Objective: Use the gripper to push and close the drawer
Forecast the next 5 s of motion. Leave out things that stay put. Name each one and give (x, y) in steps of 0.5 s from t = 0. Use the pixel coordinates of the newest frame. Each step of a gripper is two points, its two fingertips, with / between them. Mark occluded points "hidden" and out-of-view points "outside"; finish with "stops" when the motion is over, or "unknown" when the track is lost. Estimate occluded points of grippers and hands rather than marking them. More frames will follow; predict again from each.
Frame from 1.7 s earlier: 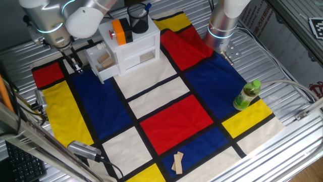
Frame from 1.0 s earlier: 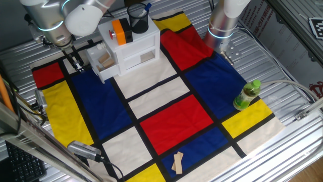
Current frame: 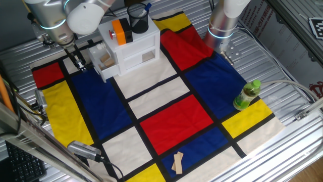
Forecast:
white plastic drawer: (114, 57) (115, 56) (116, 55) (118, 55) (119, 54) (121, 53) (122, 53) (124, 52) stops
gripper: (86, 73)/(86, 73) (88, 73)/(88, 73) (90, 73)/(90, 73) (91, 72)/(91, 72) (92, 71)/(92, 71) (94, 70)/(94, 70) (95, 70)/(95, 70) (97, 70)/(97, 70) stops

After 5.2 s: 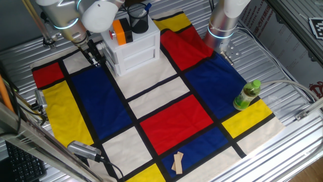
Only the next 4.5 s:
gripper: (99, 68)/(99, 68) (100, 68)/(100, 68) (100, 67)/(100, 67) (100, 66)/(100, 66) (100, 65)/(100, 65) (100, 65)/(100, 65) (101, 65)/(101, 65) (101, 65)/(101, 65) (98, 66)/(98, 66) (90, 72)/(90, 72)

